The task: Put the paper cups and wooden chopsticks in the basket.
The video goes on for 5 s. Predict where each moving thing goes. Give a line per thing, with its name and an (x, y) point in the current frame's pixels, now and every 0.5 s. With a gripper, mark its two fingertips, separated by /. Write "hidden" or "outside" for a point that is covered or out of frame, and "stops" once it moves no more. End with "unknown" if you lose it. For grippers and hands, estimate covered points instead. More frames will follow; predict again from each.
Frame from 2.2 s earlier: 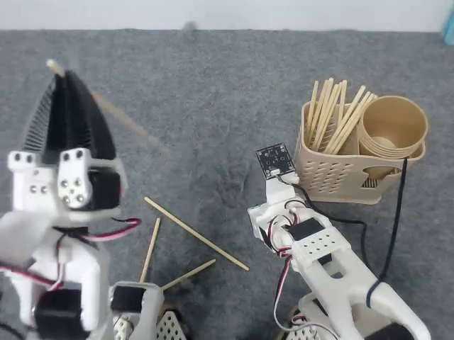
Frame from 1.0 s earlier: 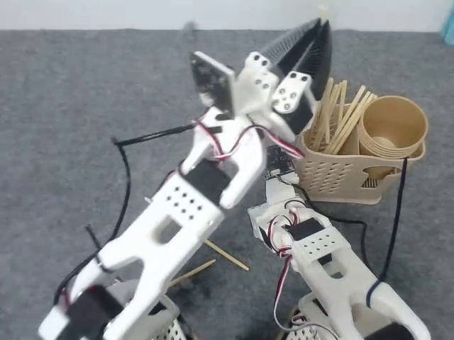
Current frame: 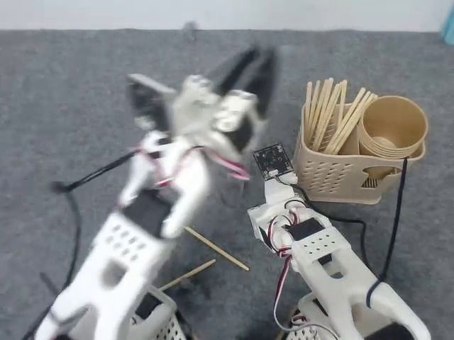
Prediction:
wooden chopstick: (196, 234) (196, 234) (196, 234) (196, 234) (196, 234) (196, 234) (196, 234) (196, 234) (195, 234) (193, 226) (190, 204)
wooden chopstick: (157, 291) (157, 291) (157, 291) (157, 291) (157, 291) (157, 291) (157, 291) (157, 291) (157, 291) (149, 296) (129, 307)
left gripper: (256, 47)/(273, 48) (118, 101)/(126, 103) (128, 166)/(140, 159) (132, 182)/(148, 172) (136, 195)/(154, 183) (139, 199)/(157, 187) (144, 206)/(159, 195) (148, 205)/(158, 197) (148, 202)/(155, 197) (150, 192)/(157, 187) (151, 159)/(158, 155)

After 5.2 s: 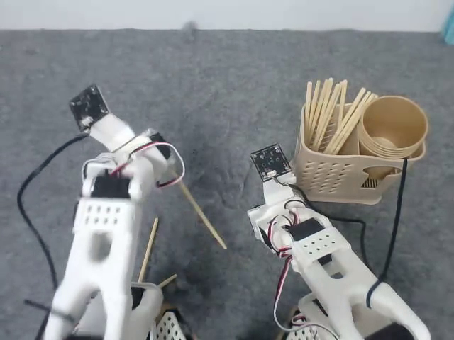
wooden chopstick: (189, 195) (202, 148) (240, 128) (284, 115) (319, 107) (316, 117) (314, 127) stops
wooden chopstick: (139, 280) (139, 280) (139, 280) (139, 280) (139, 280) (139, 280) (139, 280) (131, 279) (125, 277) stops
left gripper: (151, 145)/(158, 142) (172, 109)/(184, 109) (221, 86)/(233, 88) (277, 67)/(287, 71) (309, 56)/(321, 60) (246, 71)/(273, 76) (183, 86)/(226, 91) (60, 164)/(91, 156) outside outside outside
right gripper: (261, 217)/(270, 212) (261, 217)/(270, 212) (261, 217)/(270, 212) (261, 217)/(270, 212) (261, 217)/(270, 212) (261, 217)/(270, 212) (261, 217)/(270, 212) (261, 217)/(270, 212) (230, 242)/(238, 234) (193, 280)/(196, 264) (168, 288)/(169, 269)

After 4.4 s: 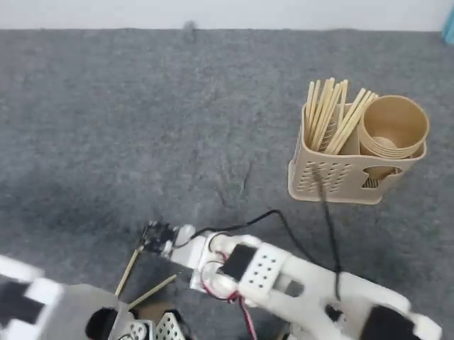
wooden chopstick: (125, 277) (125, 277) (125, 277) (125, 277) (124, 276) (92, 246) (87, 212) (88, 205) stops
wooden chopstick: (121, 312) (121, 312) (121, 312) (121, 312) (119, 310) (120, 254) (188, 216) (204, 217) (204, 219) (204, 219) hidden
right gripper: (199, 278)/(203, 263) (169, 287)/(170, 268) (165, 291)/(166, 272) (161, 292)/(161, 277) (162, 289)/(162, 281) (177, 248)/(177, 241) (237, 232)/(240, 226) (250, 240)/(258, 227) (196, 220)/(205, 206) (160, 204)/(169, 192) (155, 201)/(161, 193)

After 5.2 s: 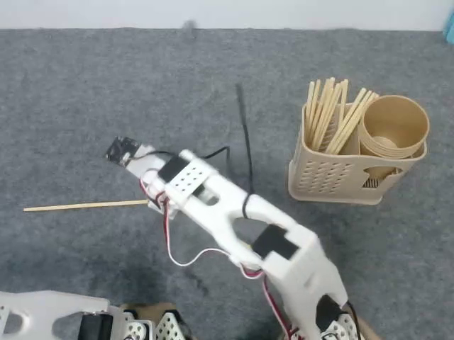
wooden chopstick: hidden (221, 195) (278, 195) (342, 139) (356, 88) (349, 88) (342, 105) (334, 123) (331, 130) stops
left gripper: outside outside outside (50, 182)/(80, 165) (65, 182)/(96, 166) (75, 181)/(106, 166) (74, 181)/(106, 166) (73, 180)/(106, 165) (80, 184)/(112, 170) (91, 187)/(125, 178) (101, 187)/(131, 190)
right gripper: (155, 200)/(160, 194) (174, 172)/(181, 165) (259, 161)/(270, 156) (343, 104)/(360, 104) (361, 45)/(375, 46) (362, 42)/(373, 41) (368, 60)/(378, 56) (374, 78)/(383, 71) (332, 155)/(343, 151) (313, 200)/(323, 198) (305, 217)/(314, 216)

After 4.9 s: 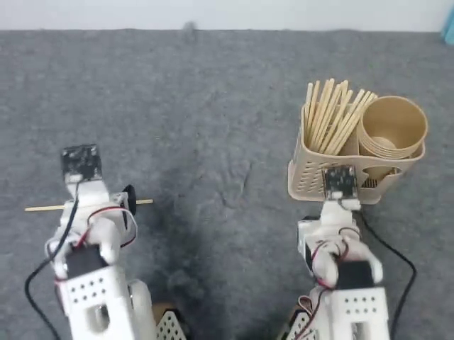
wooden chopstick: (88, 205) (88, 205) (88, 205) (88, 205) (90, 209) (98, 227) (106, 246) (109, 251) (106, 237) (102, 224) (100, 215)
left gripper: (99, 186)/(131, 186) (109, 191)/(133, 210) (117, 198)/(139, 221) (126, 192)/(144, 214) (138, 192)/(152, 208) (141, 198)/(153, 209) (144, 203)/(153, 211) (144, 201)/(152, 206) (140, 188)/(148, 193) (136, 175)/(143, 180) (137, 160)/(144, 165)

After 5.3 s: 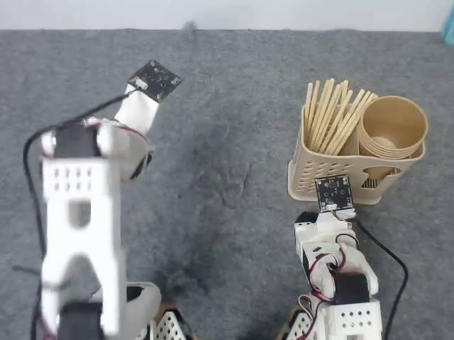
wooden chopstick: hidden (152, 160) (217, 117) (279, 87) (305, 111) (309, 139) (309, 143) (308, 147) (308, 147) hidden hidden
left gripper: (143, 150)/(150, 155) (152, 106)/(160, 108) (188, 77)/(199, 79) (236, 50)/(249, 53) (284, 65)/(295, 68) (297, 98)/(306, 100) (284, 86)/(291, 89) (271, 75)/(277, 77) (302, 95)/(311, 100) (327, 119)/(338, 126) (318, 117)/(328, 123)

